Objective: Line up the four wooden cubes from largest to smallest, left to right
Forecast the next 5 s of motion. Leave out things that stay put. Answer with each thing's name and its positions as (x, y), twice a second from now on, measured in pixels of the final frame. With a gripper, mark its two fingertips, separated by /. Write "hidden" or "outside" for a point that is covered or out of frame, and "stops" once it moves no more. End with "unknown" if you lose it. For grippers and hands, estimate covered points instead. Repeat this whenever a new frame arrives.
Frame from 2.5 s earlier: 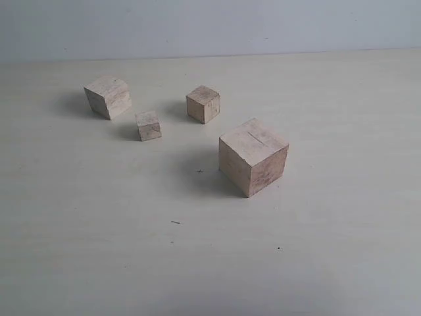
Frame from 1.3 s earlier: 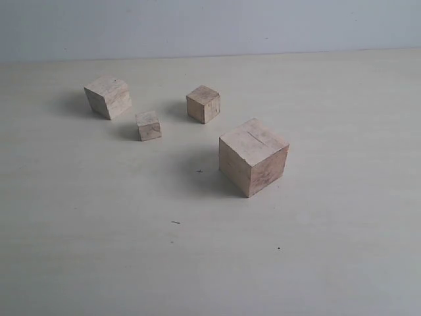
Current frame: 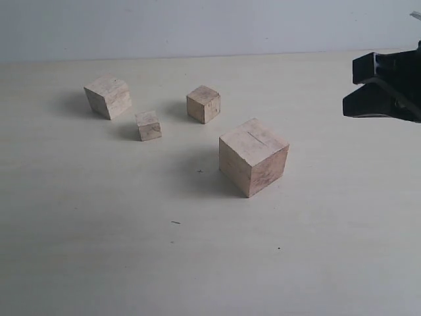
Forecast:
largest wooden cube: (253, 157) (253, 157) (253, 157) (253, 157) (253, 157) (253, 124) (186, 100) (148, 149) (141, 146) (145, 159) (144, 156)
robot's right gripper: (345, 107)/(345, 108) (301, 97)/(301, 97) (251, 149)/(294, 119) (227, 151)/(277, 119) (227, 170)/(270, 137) (230, 143)/(266, 114) (165, 97)/(180, 56) (144, 166)/(145, 127) (137, 165)/(142, 126) (141, 177)/(146, 140) (137, 173)/(142, 135)

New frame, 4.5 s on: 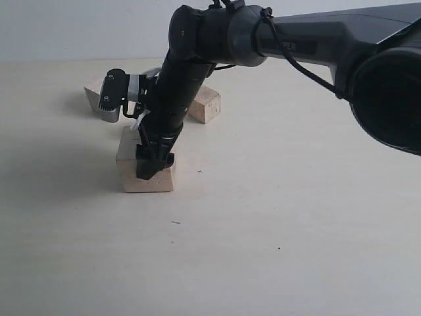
robot's right gripper: (141, 177)/(146, 140) (137, 173)/(142, 135) (134, 176)/(141, 130) (127, 169)/(143, 126) (121, 158)/(139, 115) (94, 91)/(125, 46) (75, 66)/(117, 34) (80, 75)/(120, 46) (89, 86)/(128, 59) (90, 93)/(130, 69) (92, 96)/(132, 74)

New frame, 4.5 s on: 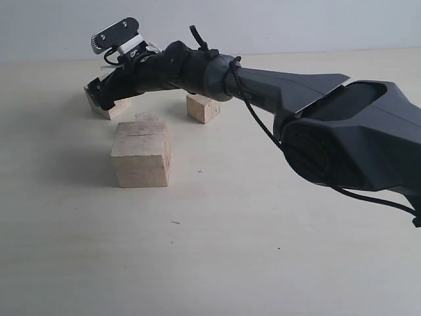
second-largest wooden cube: (108, 97) (108, 97) (108, 97) (107, 98) (105, 98) (105, 98) (101, 101) (97, 88) (98, 37) (203, 63) (203, 116)
robot's right gripper: (90, 93)/(130, 69) (92, 96)/(132, 74) (99, 93)/(125, 79) (98, 96)/(124, 81) (92, 107)/(125, 83) (93, 101)/(123, 81) (94, 106)/(118, 89) (84, 90)/(109, 70) (81, 33)/(107, 9) (202, 56)/(211, 28) (211, 126)/(214, 102)

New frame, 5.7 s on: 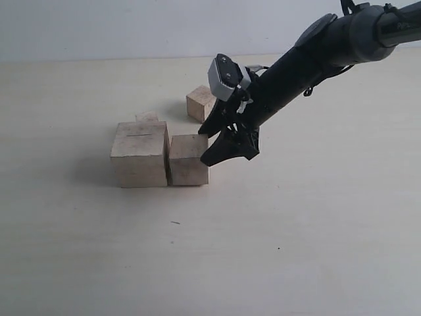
second-smallest wooden cube: (203, 104) (203, 104) (203, 104) (203, 104) (203, 104) (203, 104) (203, 104) (203, 104) (203, 104) (202, 102) (216, 103)
robot's right gripper: (204, 162)/(202, 137) (200, 164)/(199, 138) (204, 163)/(205, 133) (219, 141)/(227, 112) (212, 157)/(225, 132) (207, 157)/(220, 134) (212, 155)/(224, 130) (206, 85)/(230, 60) (191, 92)/(217, 71) (193, 115)/(217, 97) (206, 107)/(223, 92)

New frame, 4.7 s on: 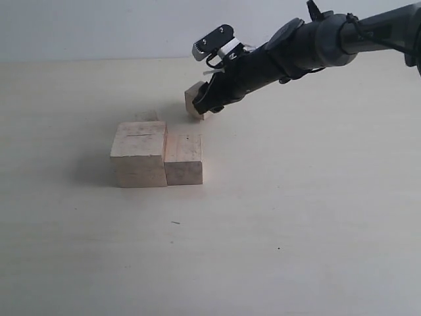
second-smallest wooden cube: (201, 101) (226, 104) (251, 108) (239, 133) (230, 151) (226, 157) (219, 160) stops
robot's right gripper: (195, 107)/(213, 93) (223, 116)/(239, 99) (255, 120)/(263, 103) (231, 147)/(234, 126) (237, 163)/(237, 141) (235, 172)/(231, 149) (223, 175)/(220, 151) (223, 175)/(221, 150) (229, 172)/(229, 140) (203, 88)/(219, 71) (125, 28)/(157, 22)

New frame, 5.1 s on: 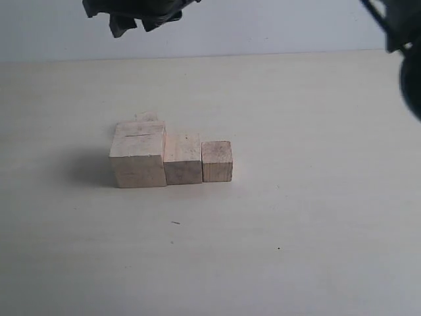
smallest wooden cube: (148, 125) (148, 125) (148, 125) (148, 125) (186, 88) (223, 51) (261, 14) (258, 65) (255, 115) (250, 155) (249, 156)
robot's right gripper: (114, 33)/(147, 28) (117, 90)/(163, 84) (122, 108)/(165, 102) (125, 122)/(167, 115) (127, 93)/(152, 89) (176, 19)/(201, 10) (242, 8)/(260, 2) (275, 165)/(269, 142) (256, 163)/(254, 141) (249, 162)/(249, 135) (259, 150)/(261, 123)

